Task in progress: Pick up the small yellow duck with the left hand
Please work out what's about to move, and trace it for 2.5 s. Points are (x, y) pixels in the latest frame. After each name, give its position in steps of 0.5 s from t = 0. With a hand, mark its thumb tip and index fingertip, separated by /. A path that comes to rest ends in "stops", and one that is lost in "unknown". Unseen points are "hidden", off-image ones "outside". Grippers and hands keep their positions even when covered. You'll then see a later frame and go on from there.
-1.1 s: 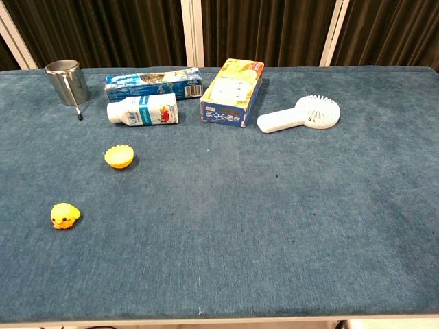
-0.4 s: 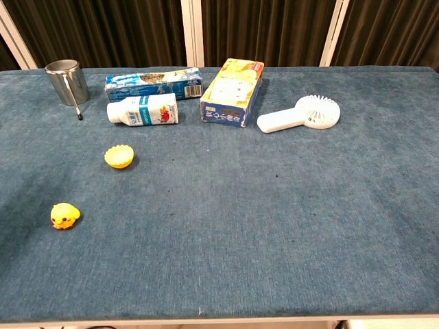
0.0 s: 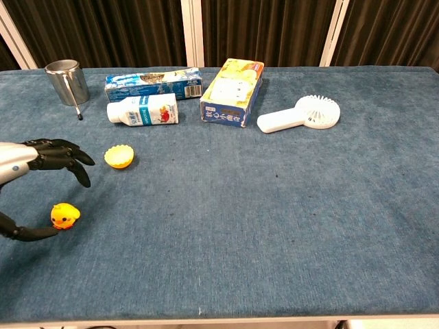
small yellow duck: (65, 216) (65, 215) (71, 198) (96, 154) (120, 146) (120, 152)
left five-fingered robot hand: (58, 231)/(89, 186) (59, 228)/(78, 196) (67, 209)/(78, 188) (93, 165)/(102, 144) (118, 154)/(125, 136) (117, 158)/(130, 136)

